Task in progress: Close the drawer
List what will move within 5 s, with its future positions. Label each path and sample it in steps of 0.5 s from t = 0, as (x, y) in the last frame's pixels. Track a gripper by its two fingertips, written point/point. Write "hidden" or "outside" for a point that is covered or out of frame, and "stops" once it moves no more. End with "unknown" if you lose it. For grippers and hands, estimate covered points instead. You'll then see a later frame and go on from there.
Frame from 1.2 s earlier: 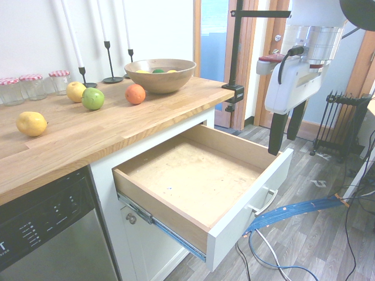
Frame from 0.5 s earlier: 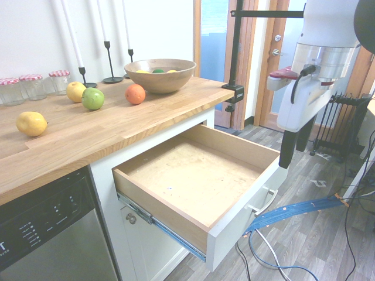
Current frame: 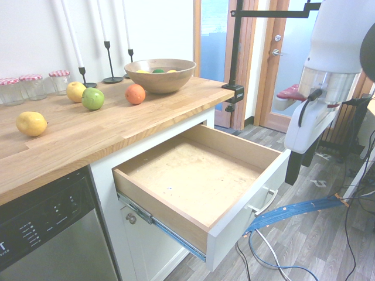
white wooden drawer: (198, 186) (198, 186) (198, 186) (198, 186) (198, 186) (198, 186) (198, 186) (198, 186) (197, 185) (191, 182) (183, 178)
gripper: (305, 161)/(292, 177) (303, 191)/(291, 208) (307, 206)/(295, 223) (299, 208)/(289, 226) (294, 212)/(285, 230) (292, 214)/(285, 227) (289, 217)/(286, 222) (287, 219)/(287, 219) (276, 212)/(276, 212) (266, 204)/(266, 204) (254, 197)/(254, 197)

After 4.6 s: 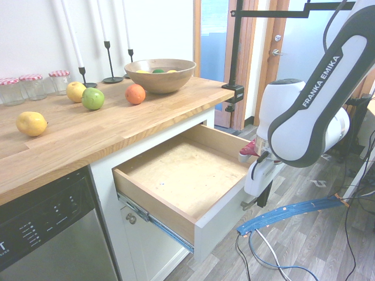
white wooden drawer: (189, 181) (181, 177) (173, 173) (164, 168) (155, 163) (149, 160) (145, 157) (141, 155) stops
gripper: (263, 202)/(263, 202) (252, 195)/(252, 195) (239, 190)/(239, 190) (225, 185)/(225, 185) (213, 182)/(213, 182) (203, 178)/(203, 178) (198, 172)/(198, 172) (192, 167)/(192, 167) (193, 167)/(193, 167) (192, 167)/(192, 167) (204, 160)/(198, 164)

